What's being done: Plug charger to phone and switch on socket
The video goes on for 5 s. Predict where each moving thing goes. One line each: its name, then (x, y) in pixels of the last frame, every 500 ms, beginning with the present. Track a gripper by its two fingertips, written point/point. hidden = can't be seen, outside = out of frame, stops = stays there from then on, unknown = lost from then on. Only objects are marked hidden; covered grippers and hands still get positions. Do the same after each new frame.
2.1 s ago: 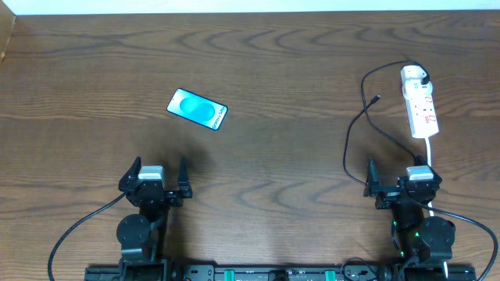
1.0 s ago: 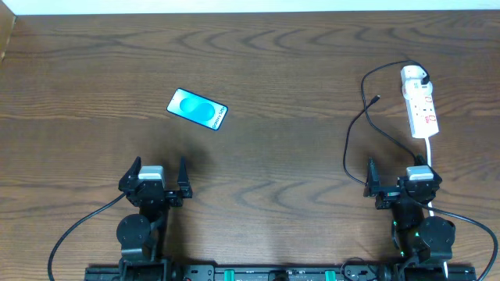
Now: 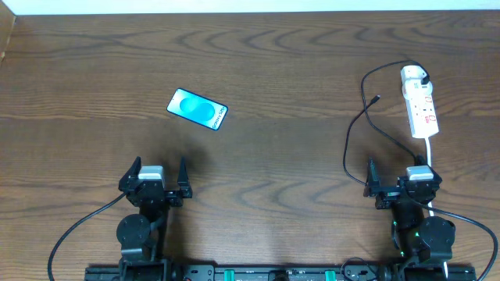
robot's left gripper: (141, 157)/(182, 159) (141, 157)/(182, 159) (141, 157)/(182, 159) (133, 148)/(177, 150) (110, 151)/(165, 151) (89, 175)/(151, 171) (75, 129)/(145, 129) (113, 30)/(170, 42) (142, 62)/(186, 68) (151, 77)/(192, 82) (129, 86)/(169, 69)

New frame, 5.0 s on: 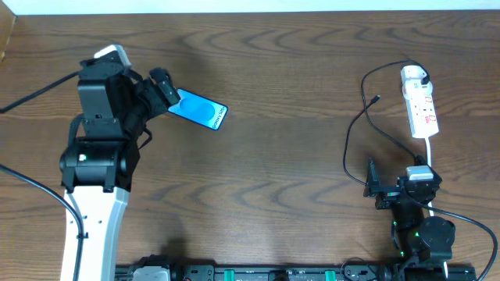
robot's left gripper: (129, 86)/(169, 69) (133, 76)/(165, 51) (146, 82)/(171, 53) (159, 80)/(183, 50) (169, 90)/(191, 62) (181, 113)/(201, 87) (183, 115)/(201, 90) (184, 118)/(202, 93) (185, 118)/(201, 95) (183, 119)/(201, 101) (181, 121)/(203, 108)

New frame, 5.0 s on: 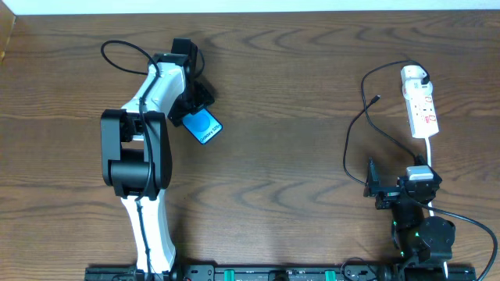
phone with blue screen: (195, 116) (195, 118) (195, 118) (195, 119) (195, 119) (195, 119) (195, 124) (198, 130) (204, 134) (219, 134) (235, 130)
robot's left gripper: (181, 121)/(203, 108) (180, 121)/(204, 109) (178, 124)/(206, 110) (180, 129)/(208, 111) (184, 129)/(206, 113) (185, 128)/(205, 114) (185, 133)/(205, 119) (188, 139)/(208, 124) (194, 142)/(215, 128) (209, 143)/(228, 127) (232, 138)/(247, 118)

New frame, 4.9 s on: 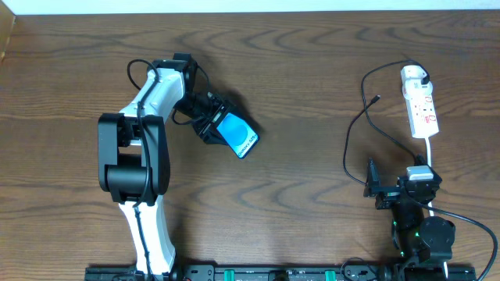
phone with blue screen: (233, 131) (246, 125) (252, 120) (254, 119) (256, 118) (258, 117) (261, 118) stops
robot's left gripper: (228, 140)/(244, 120) (243, 133)/(255, 111) (248, 128)/(258, 105) (251, 126)/(259, 102) (252, 125)/(259, 102) (254, 127)/(261, 103) (259, 128)/(266, 104) stops
robot's right gripper: (374, 159)/(420, 156) (374, 159)/(420, 156) (374, 159)/(420, 156) (374, 159)/(420, 156) (374, 159)/(420, 156) (374, 159)/(420, 156) (367, 160)/(410, 155) (368, 156)/(369, 168) (397, 138)/(401, 144) (358, 96)/(385, 114) (297, 101)/(325, 111)

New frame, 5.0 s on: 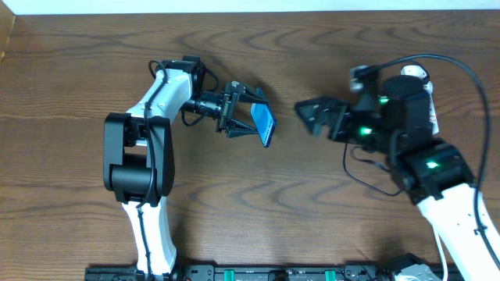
robot's right gripper: (297, 101)/(325, 111) (258, 127)/(297, 130) (251, 126)/(287, 130) (250, 126)/(285, 130) (248, 124)/(277, 127) (250, 125)/(274, 128) (256, 126)/(267, 127) (258, 126)/(265, 127) (258, 127)/(266, 127) (260, 127)/(265, 128) (263, 128)/(263, 128)

